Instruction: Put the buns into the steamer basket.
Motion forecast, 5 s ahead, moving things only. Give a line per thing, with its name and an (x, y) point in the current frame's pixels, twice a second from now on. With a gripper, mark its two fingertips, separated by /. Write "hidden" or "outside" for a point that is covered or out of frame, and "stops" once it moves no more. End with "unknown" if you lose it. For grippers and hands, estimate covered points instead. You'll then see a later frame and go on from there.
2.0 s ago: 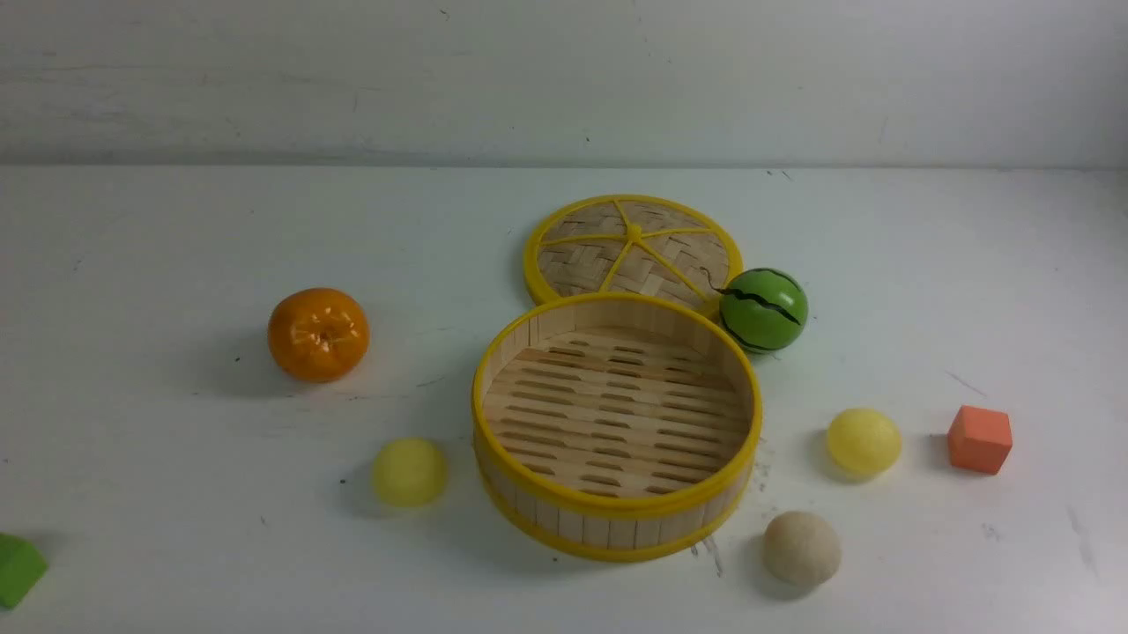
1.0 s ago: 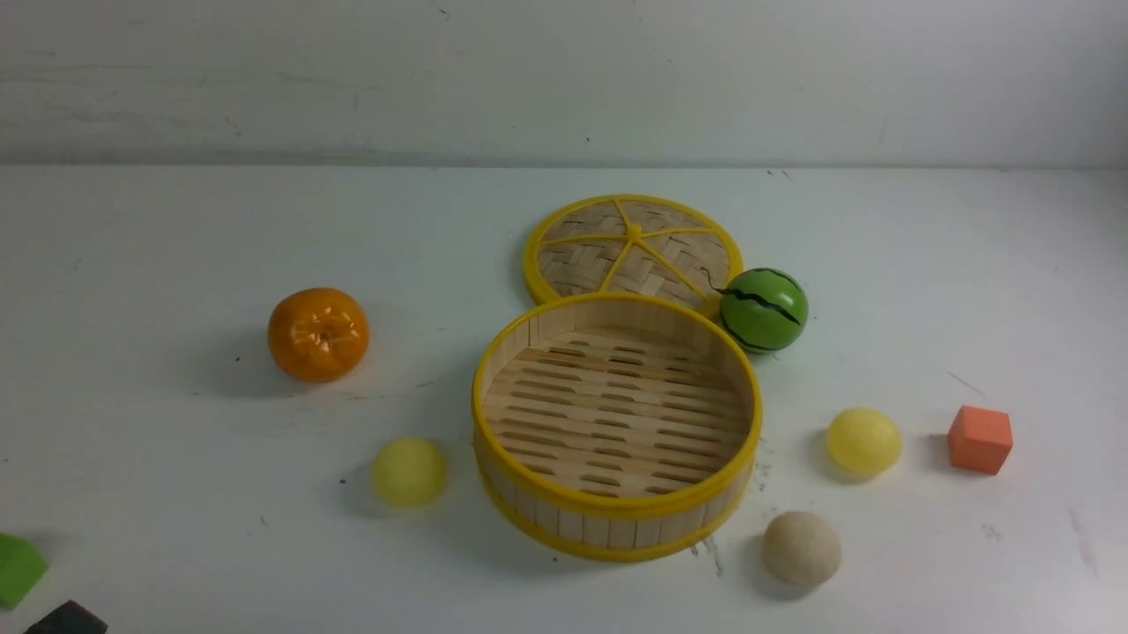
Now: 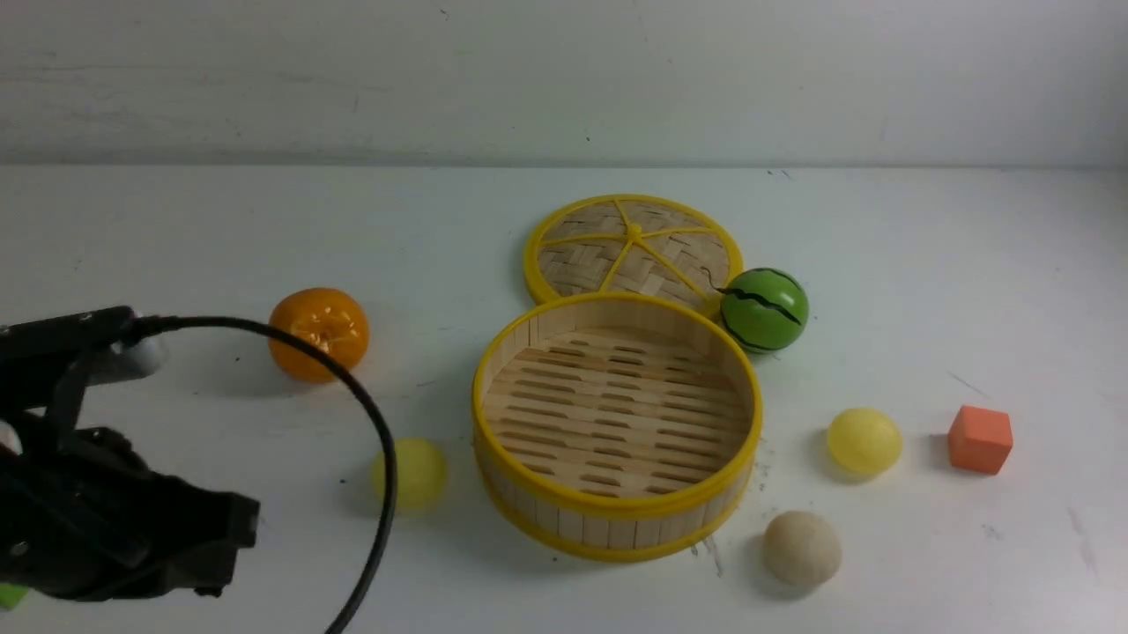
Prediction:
yellow bun: (409, 472) (409, 472) (409, 472) (409, 472) (409, 468) (454, 386) (545, 414) stops
robot's left gripper: (224, 552)/(224, 552) (402, 452)/(402, 452) (415, 436)/(453, 444) (420, 439)/(458, 447) (433, 440)/(446, 443) (523, 324)/(523, 324) (567, 381)/(589, 389) (568, 321)/(620, 327) (405, 587)/(405, 587) outside outside
robot's right gripper: outside outside outside outside outside outside outside outside outside (1098, 558)/outside (842, 546)/(878, 540)

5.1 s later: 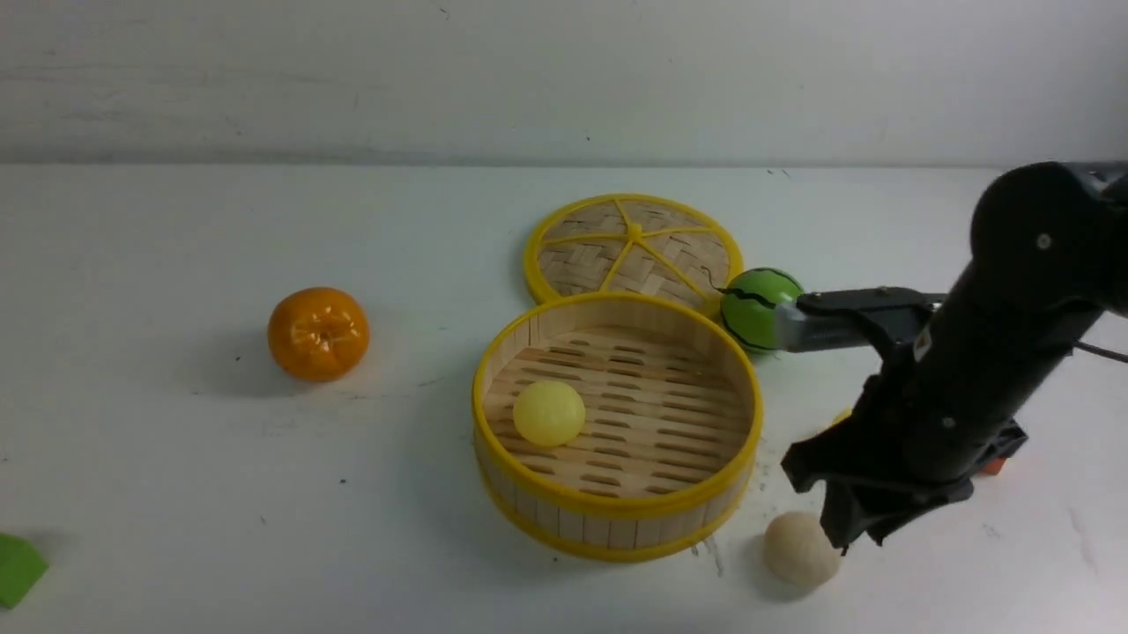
beige bun: (800, 548) (798, 544) (797, 504) (739, 436) (658, 430) stops
yellow bun: (864, 440) hidden hidden (864, 440) (864, 440) (864, 440) (864, 440) (863, 441) (856, 430) (789, 362) (621, 347)
robot's right gripper: (824, 538)/(860, 531) (770, 523)/(803, 518) (812, 540)/(815, 539) (697, 378)/(700, 378) (622, 416)/(678, 404) (868, 410)/(914, 404) (865, 435)/(902, 437) (848, 408)/(883, 412) (852, 436)/(866, 437) (757, 333)/(760, 332) (615, 350)/(627, 348)

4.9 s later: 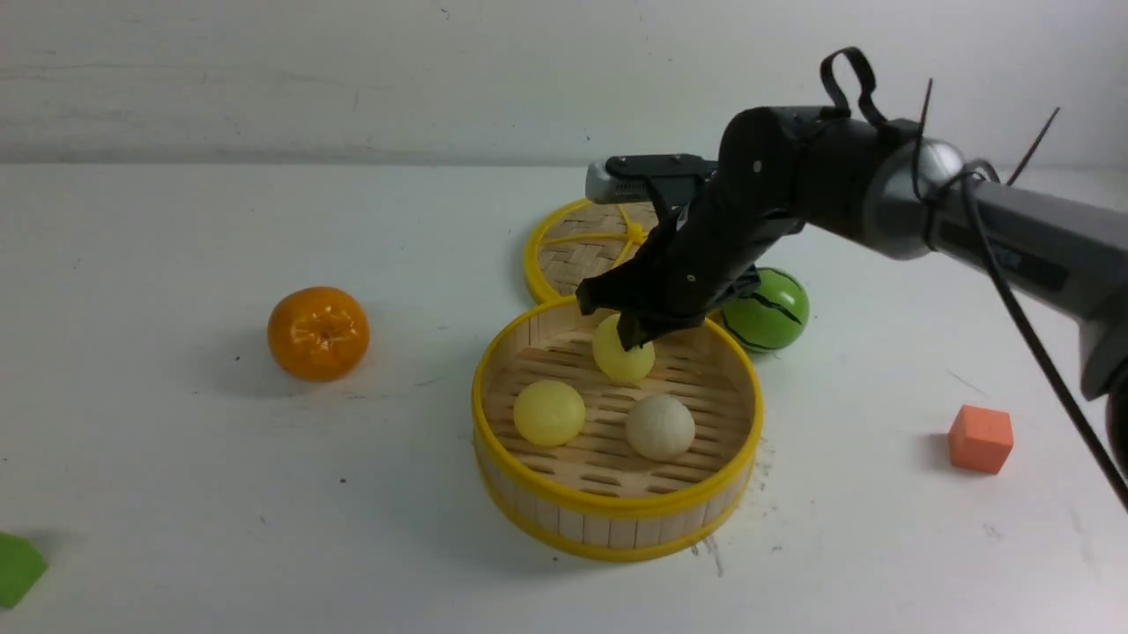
robot's left gripper: outside outside outside outside outside outside outside outside (41, 585)/(41, 585) outside outside
robot's right gripper: (622, 339)/(627, 338) (632, 316)/(700, 306) (856, 314)/(925, 316) outside outside outside outside stops

